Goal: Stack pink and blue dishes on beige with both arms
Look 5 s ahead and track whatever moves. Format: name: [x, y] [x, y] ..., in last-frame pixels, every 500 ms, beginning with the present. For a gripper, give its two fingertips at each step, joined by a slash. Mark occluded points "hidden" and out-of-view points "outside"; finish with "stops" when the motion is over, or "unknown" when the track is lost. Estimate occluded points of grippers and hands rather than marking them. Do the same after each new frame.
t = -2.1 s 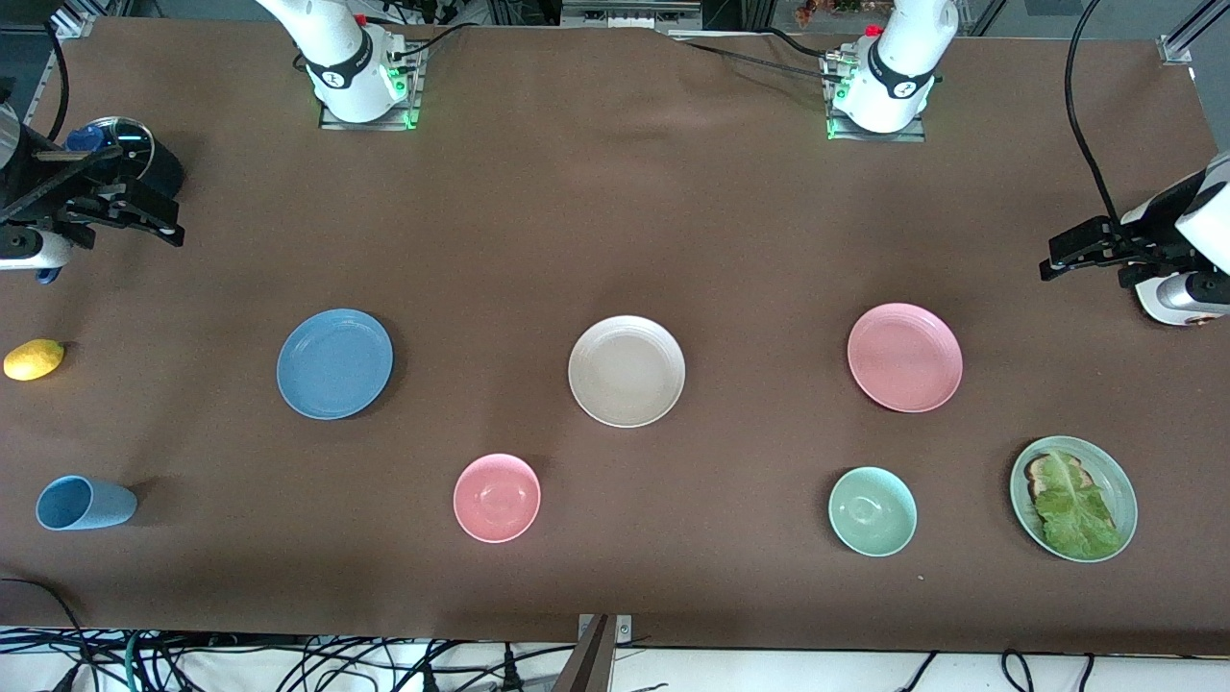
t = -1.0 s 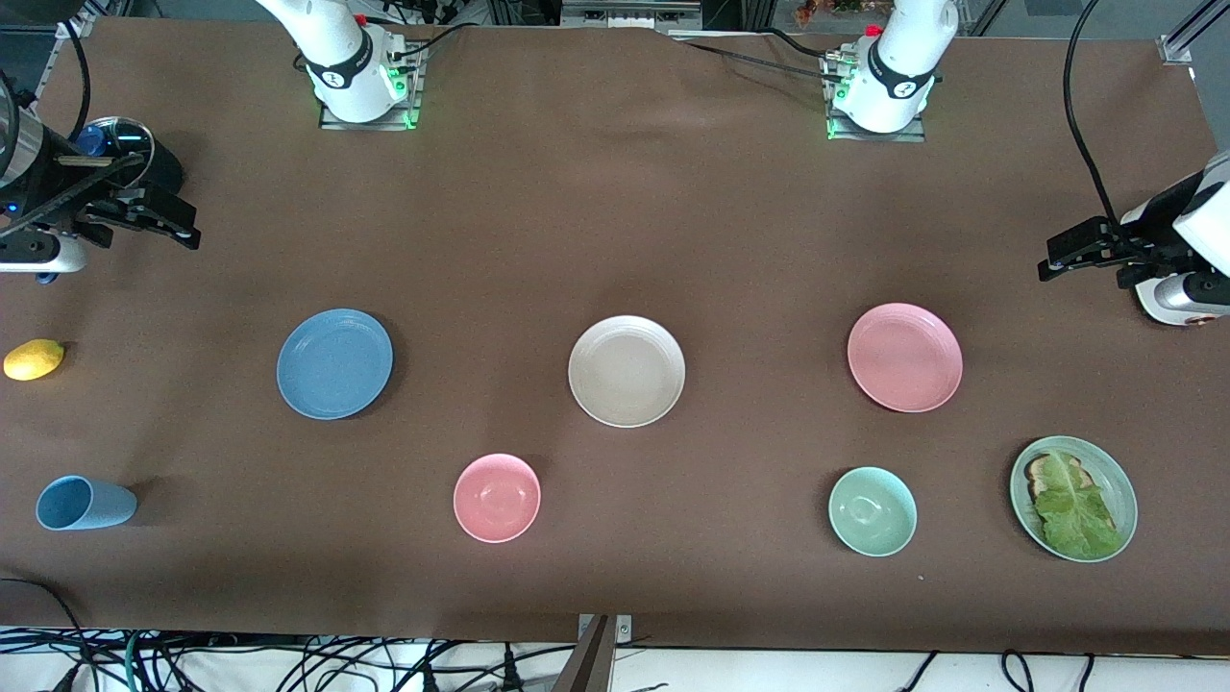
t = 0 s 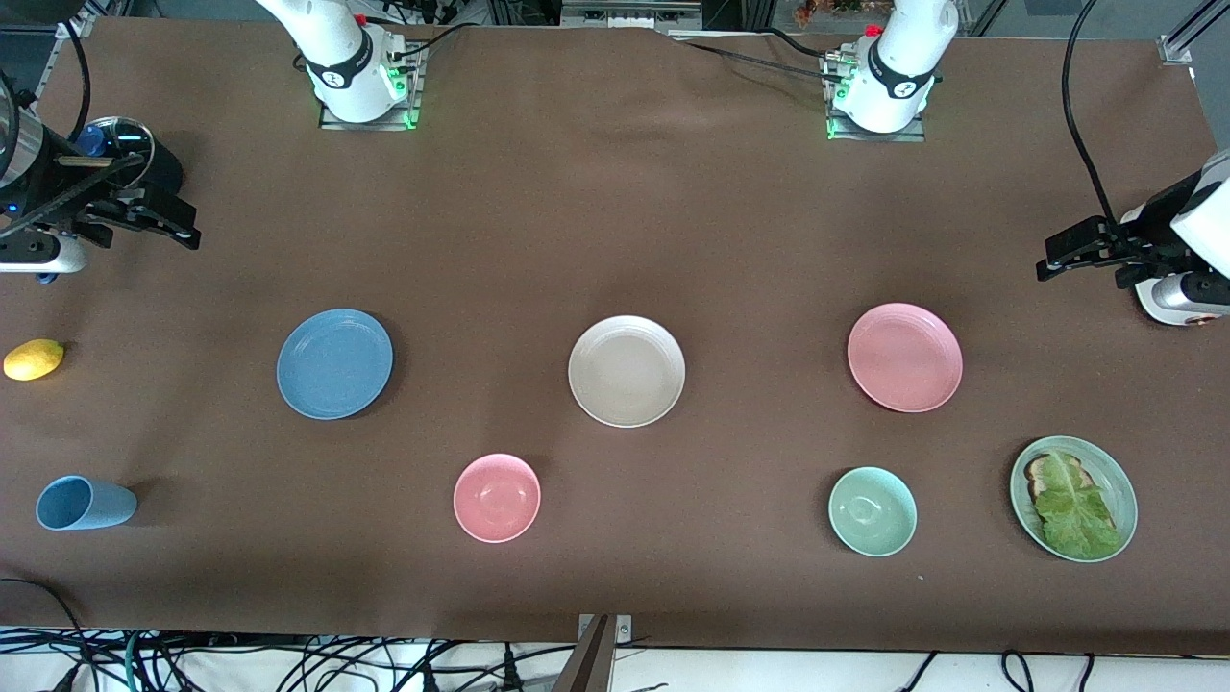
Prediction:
robot's left gripper: [1041, 272]/[1115, 280] [1041, 272]/[1115, 280] [1041, 272]/[1115, 280] [1044, 272]/[1118, 280] [1045, 274]/[1119, 282] [1045, 275]/[1118, 282] [1037, 286]/[1108, 292] [1023, 317]/[1085, 318] [974, 351]/[1030, 353] [946, 344]/[999, 347] [936, 335]/[986, 339]

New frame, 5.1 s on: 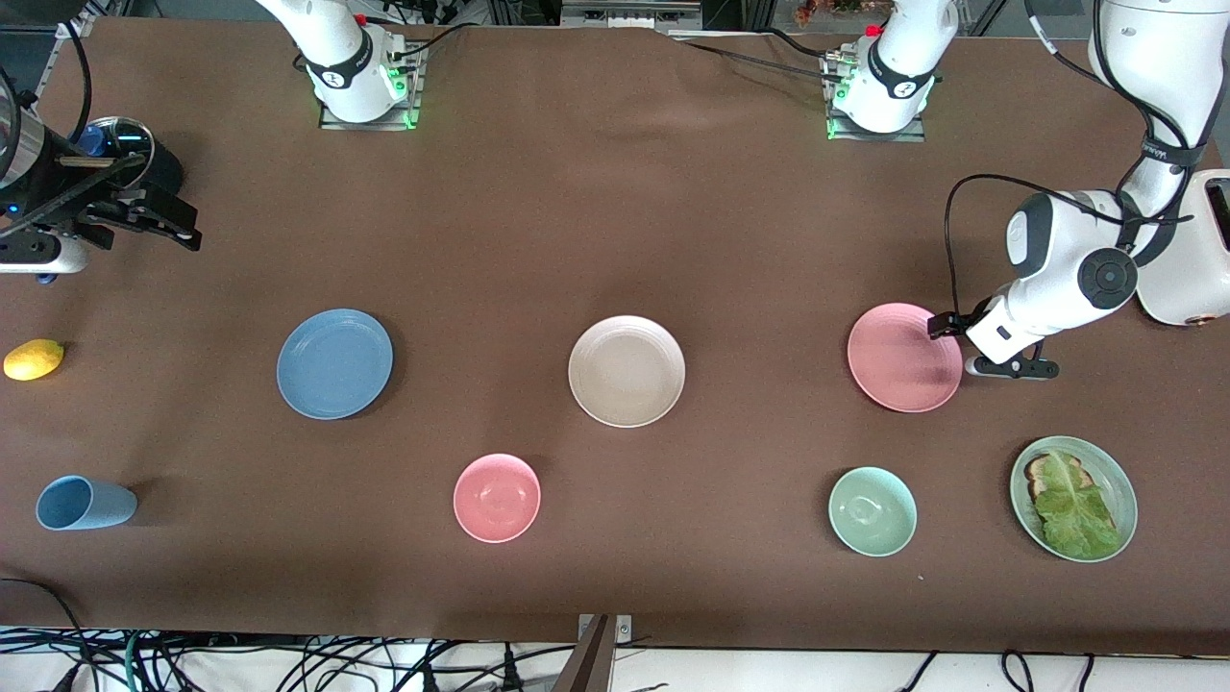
pink plate: [905, 358] [904, 357] [891, 353] [877, 349] [842, 346] [767, 353] [680, 351] [655, 360] [638, 365] [629, 368] [627, 369]
robot's left gripper: [934, 335]/[984, 338] [936, 335]/[968, 338] [957, 340]/[964, 340] [939, 345]/[942, 345] [902, 341]/[906, 341] [824, 339]/[827, 339] [725, 333]/[728, 333] [693, 335]/[696, 335] [690, 348]/[693, 347] [676, 362]/[709, 354] [703, 376]/[753, 361]
robot's right gripper: [114, 242]/[194, 243] [116, 243]/[196, 244] [109, 252]/[190, 253] [112, 261]/[190, 263] [112, 261]/[190, 263] [112, 261]/[190, 263] [109, 262]/[188, 264] [112, 265]/[190, 266] [118, 273]/[196, 266] [136, 289]/[211, 284] [144, 296]/[215, 291]

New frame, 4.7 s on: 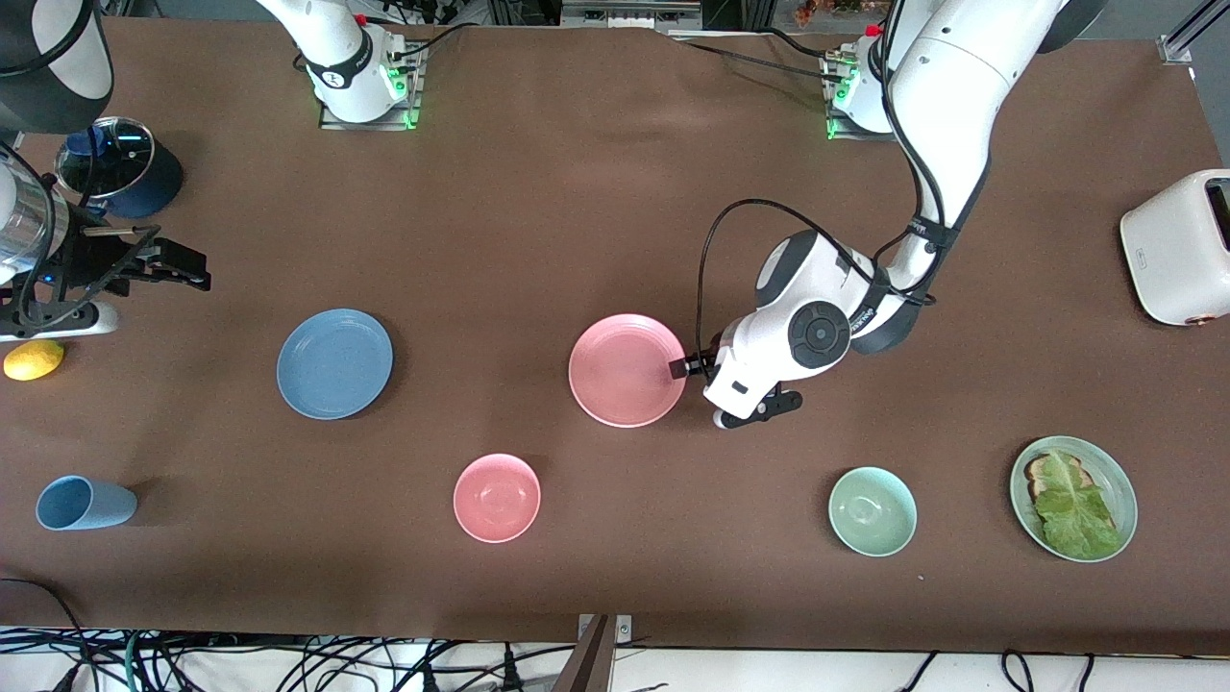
blue plate: [334, 363] [334, 363] [334, 363] [334, 363] [334, 363] [334, 363] [333, 363] [332, 359] [331, 356] [394, 361] [524, 350]
robot's left gripper: [680, 367]/[723, 356] [725, 381]/[775, 364] [817, 392]/[868, 372] [906, 383]/[959, 368] [979, 362]/[1036, 353] [1017, 306]/[1084, 301] [1011, 264]/[1085, 263] [1034, 237]/[1113, 235] [1047, 234]/[1126, 232] stops
robot's right gripper: [131, 288]/[205, 283] [162, 312]/[230, 307] [207, 337]/[267, 330] [235, 340]/[289, 334] [246, 345]/[297, 339] [241, 351]/[289, 345] [256, 354]/[290, 349] [272, 355]/[277, 354] [262, 364]/[264, 363] [312, 373]/[314, 373] [454, 346]/[457, 346]

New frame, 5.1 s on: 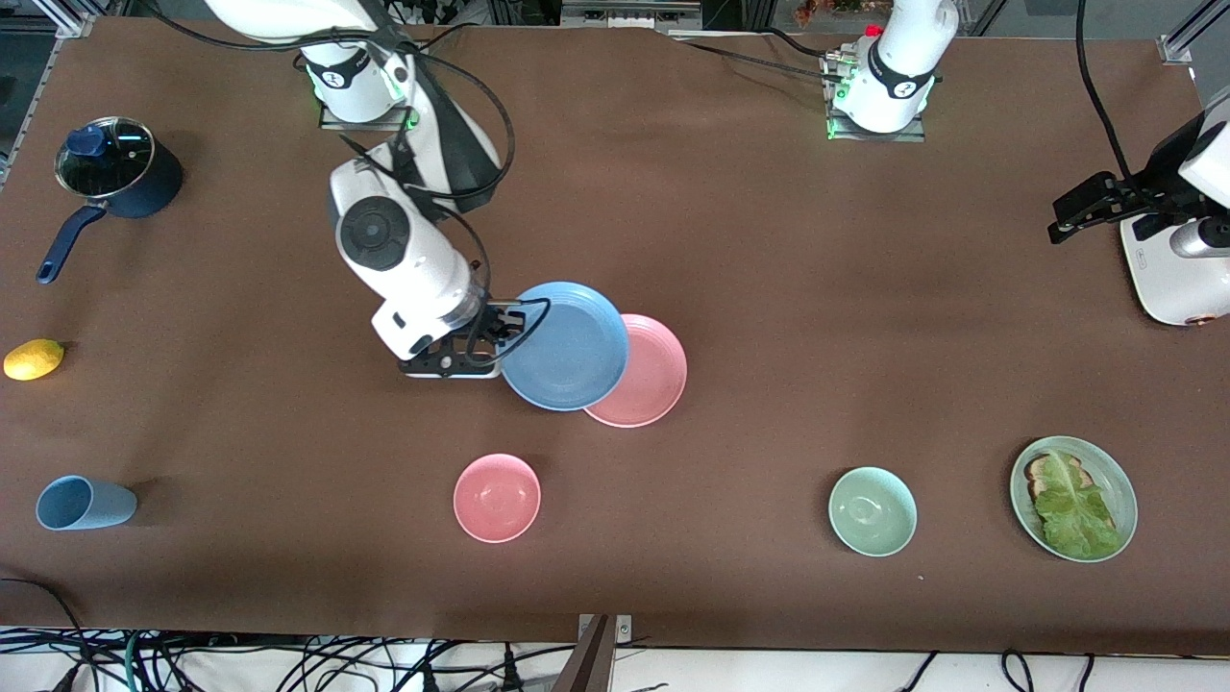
blue plate: [563, 346] [594, 348] [614, 352] [619, 357] [625, 362] stops
robot's right gripper: [494, 341]/[496, 341] [550, 336]/[552, 336] [559, 333]/[562, 334] [573, 340]/[575, 341] [570, 343]/[581, 345] [558, 349]/[588, 354] [481, 365]/[537, 371] [347, 350]/[411, 355] [201, 295]/[271, 297] [139, 245]/[213, 241] [124, 243]/[197, 238]

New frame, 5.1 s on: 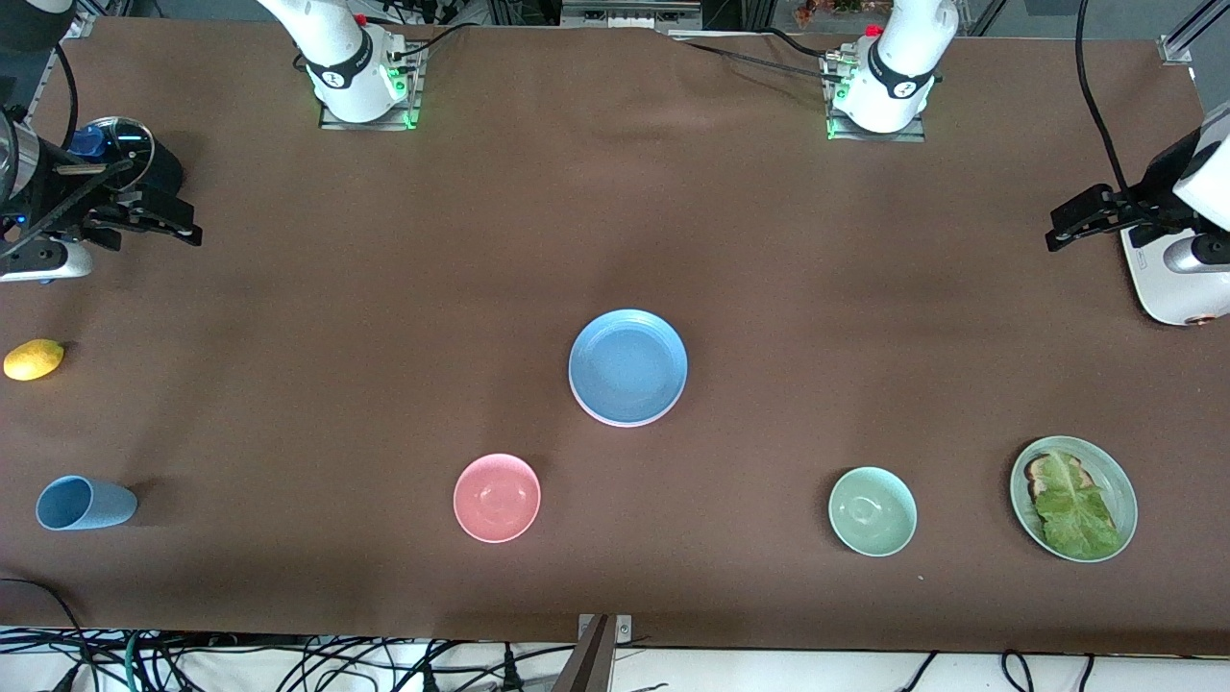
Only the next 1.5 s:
robot's right gripper: [120, 243]/[194, 239] [77, 236]/[151, 236] [98, 237]/[175, 233] [112, 239]/[190, 234]

